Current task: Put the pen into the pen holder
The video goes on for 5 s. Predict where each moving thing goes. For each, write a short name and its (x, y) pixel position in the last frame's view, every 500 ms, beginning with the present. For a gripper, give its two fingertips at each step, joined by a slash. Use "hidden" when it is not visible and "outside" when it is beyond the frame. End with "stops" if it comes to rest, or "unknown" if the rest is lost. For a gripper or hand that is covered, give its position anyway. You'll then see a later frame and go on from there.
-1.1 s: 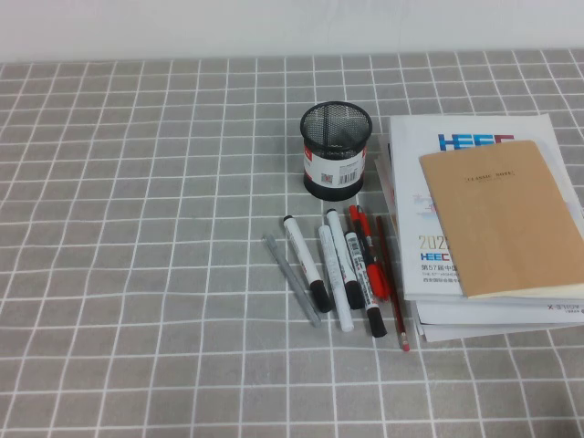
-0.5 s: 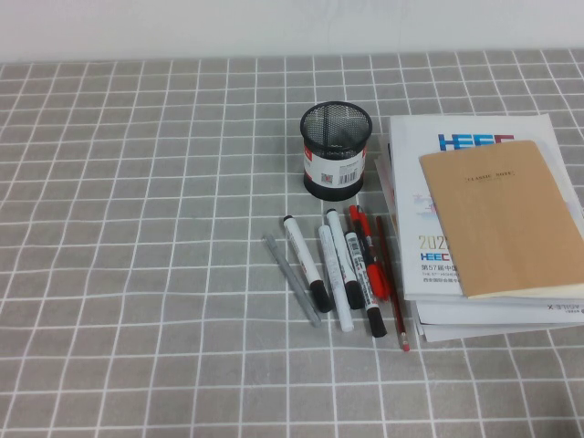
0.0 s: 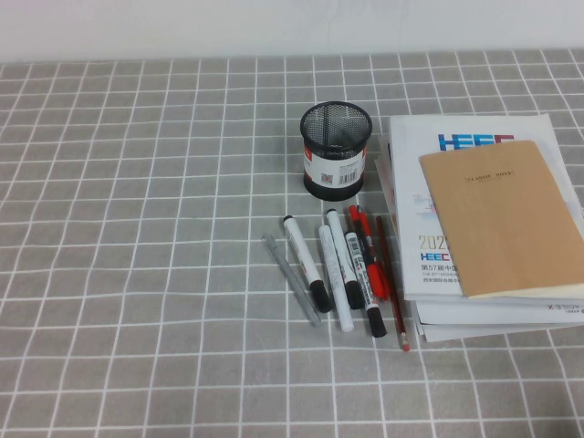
white marker with black cap: (307, 264) (307, 264) (307, 264) (307, 264) (307, 264) (307, 264) (307, 264) (308, 262) (310, 261) (309, 247) (295, 180)
dark red pencil with eraser: (392, 283) (392, 283) (392, 283) (392, 283) (392, 283) (392, 283) (392, 283) (392, 283) (392, 283) (395, 283) (404, 282)
robot's right gripper: outside outside outside outside outside (462, 259)/(462, 259) (337, 203)/(341, 202) (285, 258)/(300, 251) (301, 259)/(315, 251) (306, 263)/(319, 257) (292, 184)/(302, 180)

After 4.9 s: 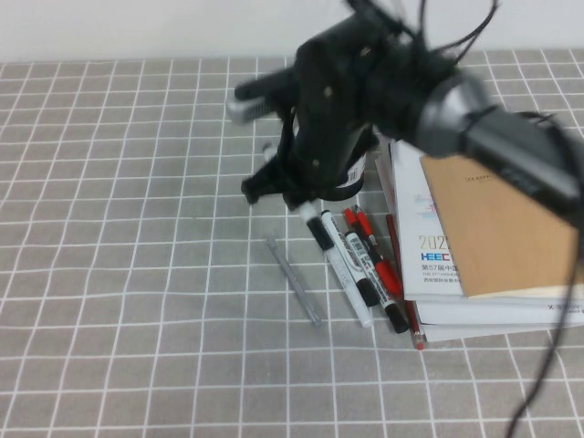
white marker with black cap: (298, 198) (281, 109) (338, 67) (341, 123) (335, 133) (329, 135) stops
robot's right gripper: (295, 199)/(304, 195) (277, 116)/(288, 113) (331, 54)/(341, 51) (316, 78)/(341, 70) (344, 53)/(346, 52) (481, 135)/(481, 135) outside outside outside outside outside

